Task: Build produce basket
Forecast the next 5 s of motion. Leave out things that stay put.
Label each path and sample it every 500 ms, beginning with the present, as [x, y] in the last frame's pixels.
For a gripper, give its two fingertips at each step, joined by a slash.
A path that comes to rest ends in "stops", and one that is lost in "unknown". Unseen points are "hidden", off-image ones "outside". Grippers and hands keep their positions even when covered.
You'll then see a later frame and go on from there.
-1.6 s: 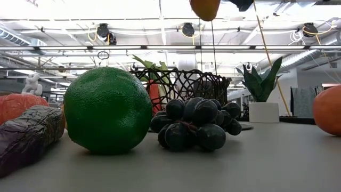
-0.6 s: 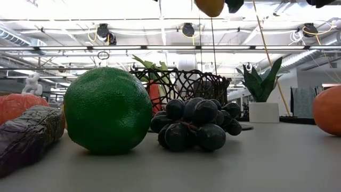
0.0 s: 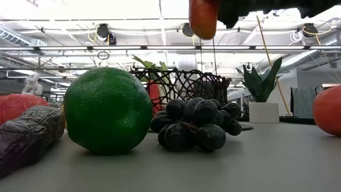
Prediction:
red-yellow mango: [204, 16] [203, 42] [203, 68] [203, 93] hidden hidden hidden hidden hidden hidden hidden
robot's left gripper: outside outside outside outside outside outside [109, 10]/outside outside outside outside outside
robot's right gripper: outside/[200, 11] [190, 52]/[196, 57] [189, 74]/[197, 79] [189, 73]/[199, 79] [188, 63]/[196, 69] [200, 43]/[203, 52] [212, 23]/[211, 31] [216, 18]/[212, 27] [217, 22]/[213, 30] stops

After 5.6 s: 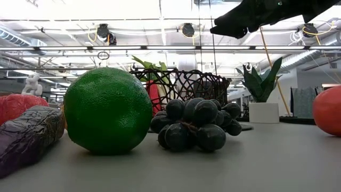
yellow-green pear: hidden hidden [23, 50] [71, 6] [107, 6] [137, 11] [142, 27] [144, 28] [147, 38] [153, 63] [155, 80]
robot's left gripper: outside outside outside/[0, 48] [92, 17]/outside [130, 18]/outside [141, 19]/[149, 13] [143, 35]/[153, 31] [144, 40]/[157, 26] [148, 42]/[159, 30] [152, 74]/[164, 65] [149, 84]/[162, 76]
robot's right gripper: [217, 23]/[214, 31] [217, 23]/[214, 31] [217, 23]/[214, 31] [217, 23]/[214, 31] [217, 22]/[214, 32] [219, 25]/[216, 37] [226, 15]/[219, 30] stops

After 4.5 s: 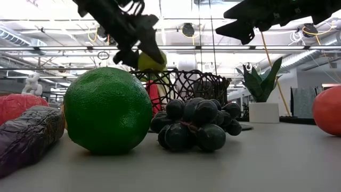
yellow-green pear: [152, 62] [155, 79] [173, 95] [190, 100] stops
robot's left gripper: [152, 72]/[164, 64] [149, 84]/[162, 76] [147, 82]/[162, 72] [146, 41]/[155, 26] [133, 24]/[137, 8] [135, 22]/[141, 6] [137, 21]/[143, 5] [140, 18]/[145, 2] [142, 14]/outside stops
robot's right gripper: [226, 16]/[220, 31] [226, 17]/[220, 32] [226, 18]/[220, 32] [235, 27]/[227, 42] [298, 16]/[273, 41] outside/[316, 76] outside/[324, 99] outside/[325, 100] outside/[292, 30] outside outside

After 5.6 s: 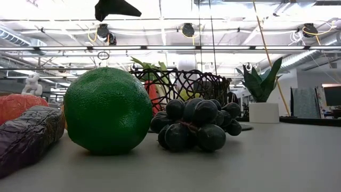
round orange fruit: hidden hidden hidden hidden [193, 21] [180, 60] [166, 85] [153, 98] hidden hidden hidden
robot's left gripper: [142, 14]/outside [141, 11]/outside [143, 15]/outside [143, 7]/outside outside outside outside [129, 29]/[134, 15] [72, 64]/[82, 58] [29, 96]/[54, 89] [14, 110]/[43, 107]
robot's right gripper: outside outside outside outside outside/[205, 15] [181, 57]/[186, 66] [175, 71]/[180, 79] [186, 45]/[186, 56] [212, 29]/[204, 41] [227, 35]/[214, 48] [226, 33]/[213, 46]

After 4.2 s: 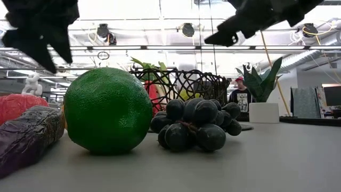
red bell pepper: [19, 111] [15, 111] [11, 111] [20, 104] [63, 60] [101, 21] [124, 6] [142, 17] [158, 56] [148, 93] [154, 97]
robot's left gripper: [56, 74]/[71, 64] [19, 103]/[46, 100] [13, 112]/[42, 109] [20, 112]/[42, 108] [82, 54]/[93, 41] [109, 26]/[111, 19] outside [144, 6]/outside [157, 55]/[170, 51] [159, 65]/[174, 56] [155, 56]/[168, 46]
robot's right gripper: [219, 27]/[209, 40] [226, 34]/[214, 47] [226, 33]/[213, 46] [226, 33]/[213, 47] [224, 31]/[213, 45] [225, 31]/[212, 45] [225, 32]/[213, 45] [225, 32]/[212, 45] [225, 32]/[213, 45] [225, 32]/[213, 46] [244, 51]/[232, 67]

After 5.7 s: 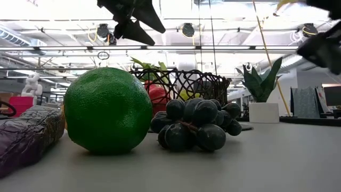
dark round fruit: hidden hidden hidden hidden hidden hidden hidden hidden [275, 0] [266, 0] [261, 1]
robot's left gripper: [155, 44]/[165, 32] [154, 38]/[165, 22] [152, 32]/[164, 12] [151, 29]/[162, 8] [151, 29]/[162, 8] [151, 29]/[163, 8] [153, 32]/[166, 12] [153, 32]/[166, 12] [153, 32]/[166, 12] [153, 32]/[166, 12] [155, 30]/[168, 8]
robot's right gripper: outside/[336, 66] outside outside outside outside outside outside outside outside outside outside

